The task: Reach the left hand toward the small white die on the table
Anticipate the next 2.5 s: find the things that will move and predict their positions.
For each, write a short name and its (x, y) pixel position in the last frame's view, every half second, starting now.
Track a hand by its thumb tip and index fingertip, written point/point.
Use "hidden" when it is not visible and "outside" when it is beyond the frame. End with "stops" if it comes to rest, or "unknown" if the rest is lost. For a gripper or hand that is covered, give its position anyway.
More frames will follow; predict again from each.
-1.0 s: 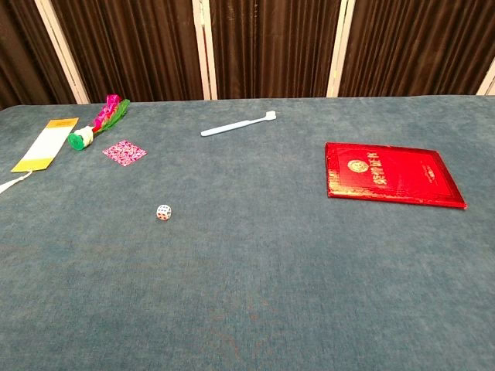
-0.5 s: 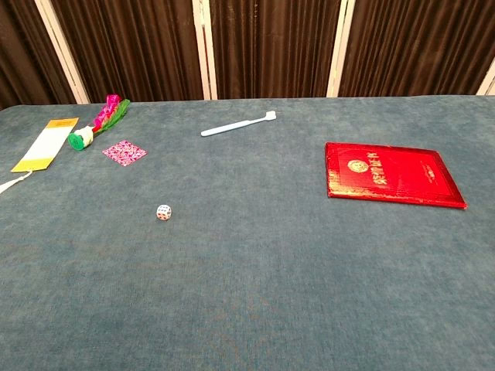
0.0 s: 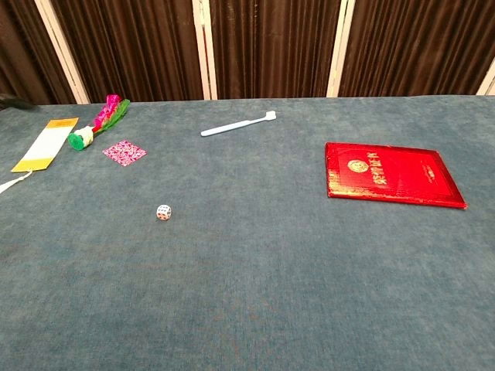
black and silver robot hand: (0, 143)/(38, 108) (97, 219)/(142, 181) (121, 237)/(162, 202) (123, 251)/(165, 212) (101, 246)/(144, 207) (82, 190)/(121, 144)

